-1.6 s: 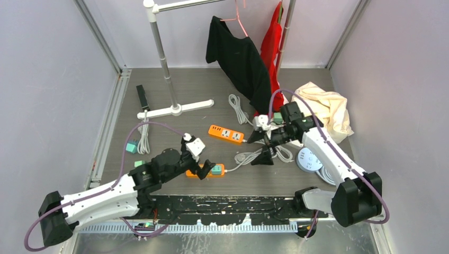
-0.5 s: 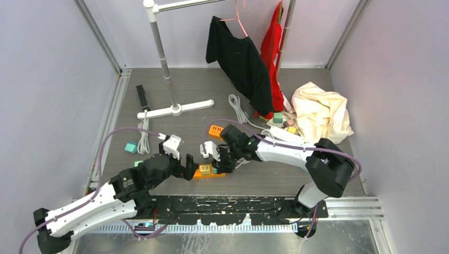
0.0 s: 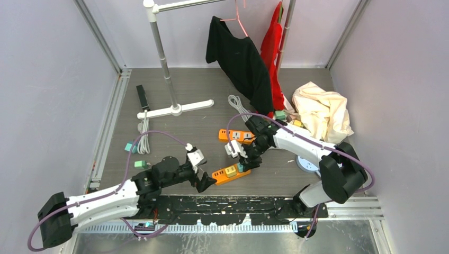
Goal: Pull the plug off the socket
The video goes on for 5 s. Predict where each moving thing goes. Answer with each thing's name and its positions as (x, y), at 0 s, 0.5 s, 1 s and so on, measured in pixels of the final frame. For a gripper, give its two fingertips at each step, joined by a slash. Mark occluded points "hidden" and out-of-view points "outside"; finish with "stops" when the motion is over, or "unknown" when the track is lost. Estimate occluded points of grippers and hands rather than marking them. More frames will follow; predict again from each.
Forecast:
orange power strip: (231, 173) (233, 175) (234, 175) (236, 175) (238, 174) (242, 172) (241, 173) (239, 174) stops
teal plug: (241, 167) (243, 168) (243, 168) (246, 168) (248, 168) (251, 166) (250, 166) (262, 148) (276, 129) (279, 120) (280, 115)
yellow plug: (230, 171) (233, 172) (234, 173) (237, 172) (239, 171) (241, 171) (241, 171) (239, 172) stops
robot's left gripper: (207, 162)/(217, 180) (224, 167)/(230, 187) (226, 169)/(232, 185) (230, 170)/(234, 180) (232, 170)/(236, 180) (235, 168)/(239, 178) (234, 169)/(238, 179) (234, 169)/(238, 179) (231, 165)/(238, 181) stops
robot's right gripper: (244, 170)/(241, 165) (246, 172)/(243, 166) (246, 171)/(243, 166) (248, 171)/(245, 166) (247, 172)/(244, 167) (250, 170)/(247, 164) (247, 171)/(245, 166) (254, 158)/(252, 152) (271, 125)/(274, 122) (274, 109)/(282, 112) (275, 114)/(284, 109)

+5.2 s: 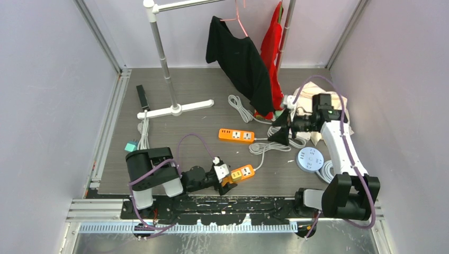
orange power strip: (236, 175) (234, 176) (235, 176) (240, 173) (240, 174) (241, 173) (245, 168) (244, 171) (237, 173) (234, 174) (232, 175)
yellow plug: (236, 174) (234, 175) (233, 175) (239, 170) (239, 171) (239, 170) (244, 162) (241, 159) (244, 145) (241, 144) hidden
robot's left gripper: (231, 167)/(238, 184) (229, 167)/(236, 184) (229, 168)/(235, 183) (228, 167)/(235, 183) (230, 171)/(233, 180) (231, 171)/(235, 180) (235, 166)/(240, 175) (235, 169)/(239, 178) (230, 160)/(239, 175) (218, 147)/(234, 160) (227, 143)/(248, 152)
robot's right gripper: (267, 139)/(270, 125) (245, 182)/(236, 165) (234, 180)/(230, 171) (240, 174)/(238, 169) (240, 176)/(238, 170) (239, 174)/(237, 169) (245, 165)/(243, 160) (240, 165)/(239, 159) (244, 147)/(244, 142) (238, 142)/(239, 141) (237, 142)/(239, 141)

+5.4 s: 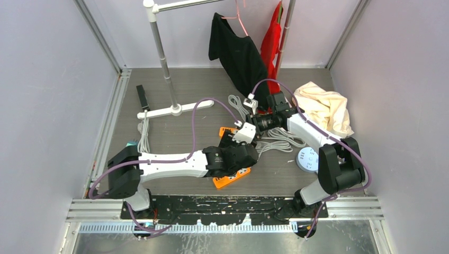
robot's left gripper: (229, 142)/(245, 149) (234, 140)/(243, 144) (232, 142)/(240, 145) (216, 147)/(224, 150) (193, 150)/(201, 151) (168, 154)/(176, 151) (157, 161)/(164, 156) (153, 167)/(159, 161) (150, 169)/(162, 157) (154, 164)/(170, 150) (162, 164)/(180, 154)
robot's right gripper: (237, 142)/(239, 141) (237, 142)/(238, 141) (237, 143)/(239, 140) (237, 144)/(241, 140) (238, 144)/(242, 140) (238, 144)/(242, 140) (238, 144)/(242, 140) (238, 144)/(242, 140) (238, 144)/(242, 140) (241, 143)/(245, 139) (248, 137)/(253, 132)

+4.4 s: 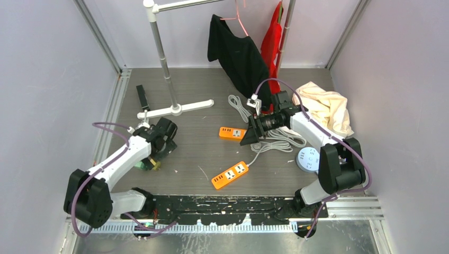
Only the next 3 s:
robot's left gripper: (153, 165)/(169, 151) (161, 164)/(180, 154) (172, 147)/(188, 139) (157, 104)/(175, 105) (140, 93)/(163, 97) (137, 94)/(160, 99) (136, 95)/(159, 100)
robot's right gripper: (241, 143)/(244, 139) (247, 138)/(251, 133) (275, 126)/(283, 119) (310, 80)/(336, 76) (324, 59)/(354, 60) (326, 58)/(354, 61) (326, 59)/(353, 64)

